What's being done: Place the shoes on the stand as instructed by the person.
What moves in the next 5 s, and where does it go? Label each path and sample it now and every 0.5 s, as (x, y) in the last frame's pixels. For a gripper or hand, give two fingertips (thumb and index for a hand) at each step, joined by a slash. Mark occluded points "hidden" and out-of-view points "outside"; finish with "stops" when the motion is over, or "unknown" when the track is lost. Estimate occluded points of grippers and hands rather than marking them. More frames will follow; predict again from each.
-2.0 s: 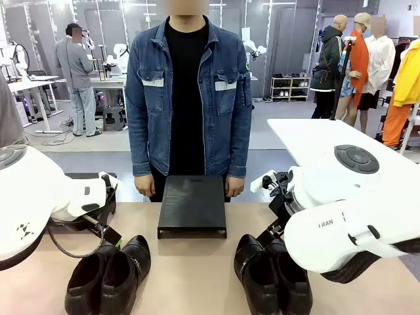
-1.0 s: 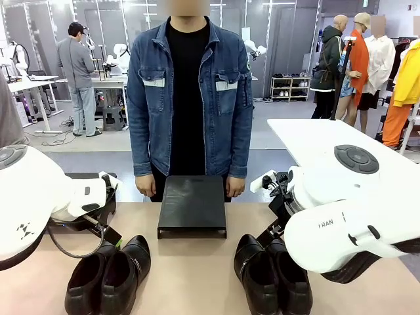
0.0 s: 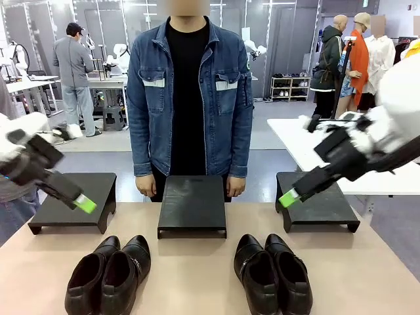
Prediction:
hand on the left: (155, 193)/(151, 196) (155, 193)/(151, 196) (155, 193)/(151, 196) (157, 190)/(152, 192) (159, 186)/(154, 188) (138, 49)/(131, 53) (191, 149)/(184, 165) (186, 151)/(180, 168) (184, 153)/(178, 170) (190, 152)/(183, 169) (194, 151)/(187, 167)
hand on the right: (228, 192)/(230, 196) (228, 192)/(230, 196) (228, 193)/(230, 197) (230, 193)/(233, 197) (234, 193)/(236, 197) (243, 193)/(246, 197) (232, 191)/(234, 195) (229, 191)/(232, 196) (227, 192)/(231, 198) (232, 195)/(235, 199) (238, 195)/(240, 199)
robot's left gripper: (87, 207)/(76, 204) outside outside outside outside outside outside outside outside outside (7, 193)/outside
robot's right gripper: (301, 200)/(286, 201) (393, 206)/(403, 194) outside outside stops

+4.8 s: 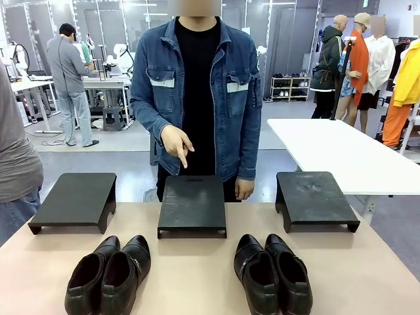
pair of black leather shoes: (109, 278) (109, 278) (109, 278) (109, 278) (109, 278) (109, 278) (109, 278) (109, 278) (111, 271) (111, 257) (107, 247)
robot's left gripper: outside (51, 207)/(19, 216) (88, 228)/(48, 229) (106, 242)/(65, 248) (115, 249)/(77, 256) (120, 261)/(83, 266) (114, 273)/(100, 275) (107, 279)/(106, 279) (109, 276)/(106, 276) (112, 252)/(108, 252) (109, 245)/(105, 245)

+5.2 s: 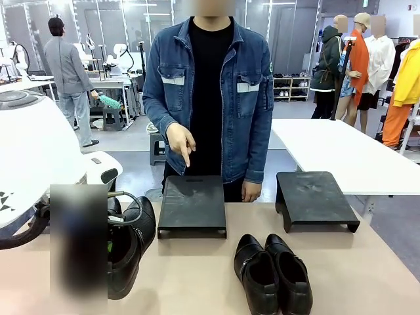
pair of black leather shoes: (106, 249) (117, 241) (159, 202) (179, 181) (186, 184) (191, 189) (193, 195) stops
hand on the left: (195, 150)/(188, 167) (195, 150)/(189, 166) (196, 149)/(191, 164) (196, 148)/(191, 163) (196, 148)/(191, 164) (196, 148)/(190, 164) (196, 148)/(190, 164) (195, 148)/(190, 164) (195, 149)/(189, 164) (193, 150)/(188, 166) (185, 163)/(180, 175)
robot's left gripper: (108, 247)/(104, 247) (118, 240)/(114, 240) (158, 206)/(154, 206) (179, 182)/(176, 182) (187, 185)/(184, 185) (192, 189)/(190, 189) (194, 192)/(192, 192) (199, 193)/(186, 192) (206, 187)/(182, 186) stops

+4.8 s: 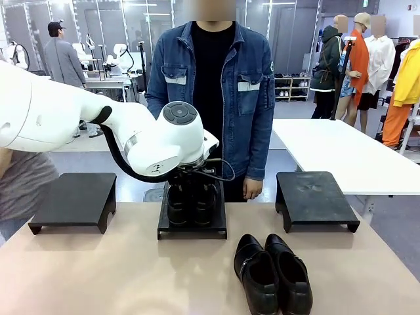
hand on the left: (192, 152)/(186, 167) (175, 181)/(170, 186) (169, 187)/(165, 191) (167, 188)/(162, 192) (167, 188)/(163, 191) (169, 188)/(164, 191) (172, 187)/(167, 190) (158, 172)/(154, 176) (119, 96)/(117, 103) (104, 125)/(88, 136) (105, 154)/(88, 166)
hand on the right: (243, 194)/(246, 199) (244, 194)/(247, 199) (243, 195)/(246, 199) (242, 195)/(245, 199) (243, 196)/(245, 200) (244, 196)/(247, 201) (247, 196)/(250, 200) (247, 196)/(249, 200) (235, 193)/(237, 198) (225, 189)/(228, 194) (224, 189)/(228, 195)
robot's left gripper: (205, 188)/(182, 187) (205, 188)/(182, 187) (206, 186)/(184, 185) (188, 172)/(164, 174) (129, 169)/(108, 178) (23, 172)/(24, 189) outside outside stops

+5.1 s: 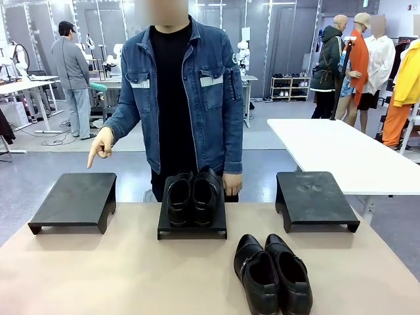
hand on the left: (105, 156)/(89, 167) (104, 152)/(86, 164) (112, 148)/(91, 161) (111, 147)/(90, 160) (112, 147)/(93, 160) (116, 146)/(95, 159) stops
hand on the right: (224, 189)/(228, 195) (223, 194)/(226, 199) (231, 196)/(234, 201) (235, 197)/(238, 202) (237, 198)/(239, 202) stops
robot's left gripper: outside outside outside (71, 187)/(64, 211) (154, 208)/(132, 225) (164, 211)/(141, 227) (161, 209)/(139, 226) (225, 204)/(194, 219) (279, 214)/(241, 222) (303, 239)/(266, 246) (305, 244)/(273, 250)

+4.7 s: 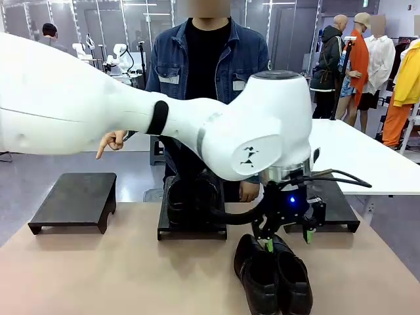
pair of black leather shoes: (273, 277) (273, 277) (273, 277) (273, 277) (272, 277) (272, 272) (238, 257) (180, 238) (122, 219) (71, 220) (56, 223)
robot's left gripper: (307, 241)/(272, 247) (301, 247)/(270, 253) (294, 259)/(264, 265) (281, 275)/(268, 277) (280, 282)/(269, 283) (275, 281)/(273, 281) (268, 240)/(265, 240) (212, 209)/(209, 208) (125, 215)/(122, 215) (58, 220)/(55, 220) (55, 222)/(52, 222)

